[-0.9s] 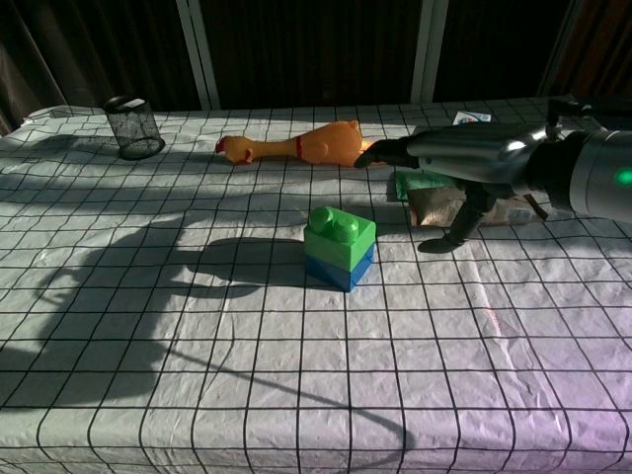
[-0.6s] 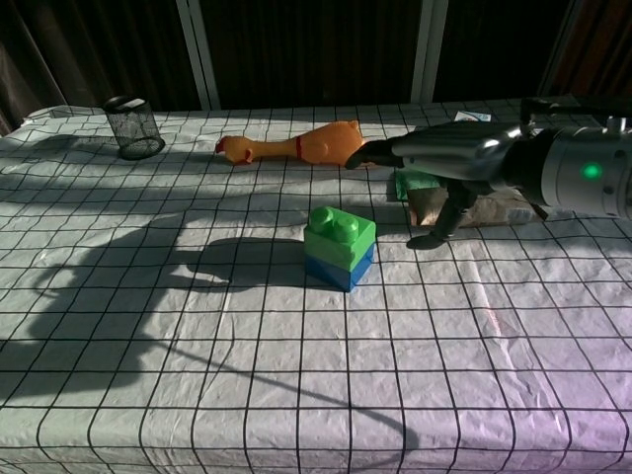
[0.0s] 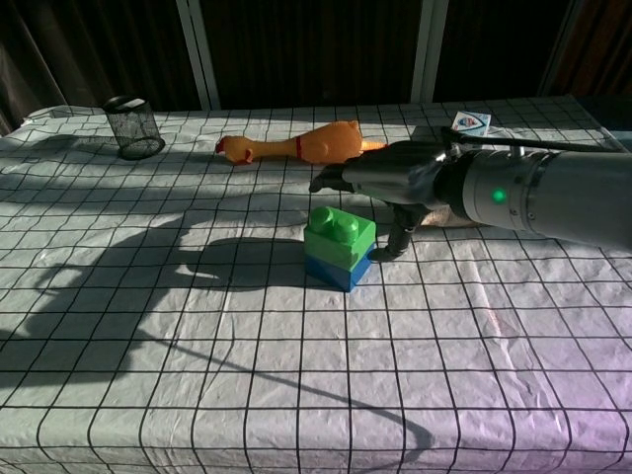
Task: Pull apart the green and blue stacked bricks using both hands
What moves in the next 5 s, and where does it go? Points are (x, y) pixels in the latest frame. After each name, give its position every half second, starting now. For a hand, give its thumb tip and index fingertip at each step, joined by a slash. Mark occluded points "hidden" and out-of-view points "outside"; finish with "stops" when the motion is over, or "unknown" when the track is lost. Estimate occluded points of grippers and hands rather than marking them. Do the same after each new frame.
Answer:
green toy brick: (340, 238) (337, 236) (334, 235) (311, 159) (278, 101) (228, 84) (184, 91) (172, 96) (178, 101) (177, 100) (177, 95)
blue toy brick: (339, 262) (336, 261) (333, 260) (298, 192) (258, 142) (204, 126) (163, 130) (151, 130) stops
right robot hand: (369, 256)/(310, 190) (349, 259)/(306, 207) (344, 260)/(306, 206) (321, 193)/(293, 122) (286, 141)/(276, 61) (229, 124)/(237, 45) (181, 130)/(195, 45) (165, 134)/(181, 44) (170, 139)/(184, 52) (164, 134)/(185, 50) (159, 126)/(187, 46)
left robot hand: outside outside outside outside (52, 199)/(61, 112) (96, 192)/(103, 104) (137, 177)/(126, 101) (144, 165)/(123, 108) (138, 162)/(123, 103) (136, 162)/(122, 101) (133, 157)/(122, 102)

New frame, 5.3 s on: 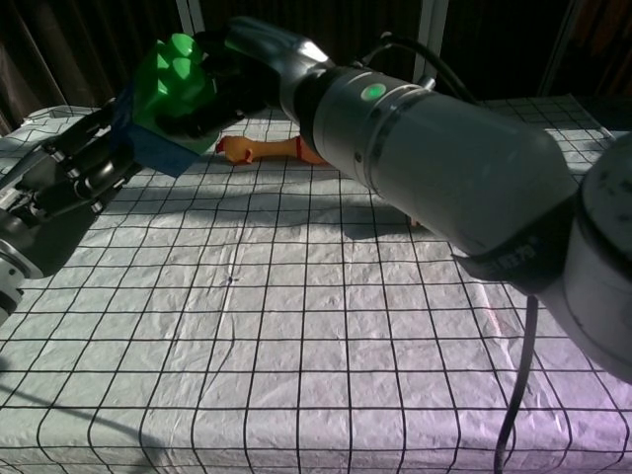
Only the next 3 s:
green toy brick: (177, 92) (186, 83) (256, 71) (341, 137) (372, 237) (382, 266) (382, 266)
blue toy brick: (155, 127) (140, 123) (79, 127) (37, 186) (74, 265) (106, 285) (106, 284)
right robot hand: (156, 121)/(188, 43) (169, 111)/(197, 36) (244, 96)/(270, 28) (337, 164)/(344, 101) (380, 259)/(359, 197) (419, 248)/(380, 180) (447, 204)/(405, 127)
left robot hand: (130, 154)/(121, 103) (111, 143)/(103, 109) (48, 152)/(44, 111) (9, 212)/(9, 164) (43, 280)/(52, 239) (46, 283)/(60, 213) (5, 257)/(8, 155)

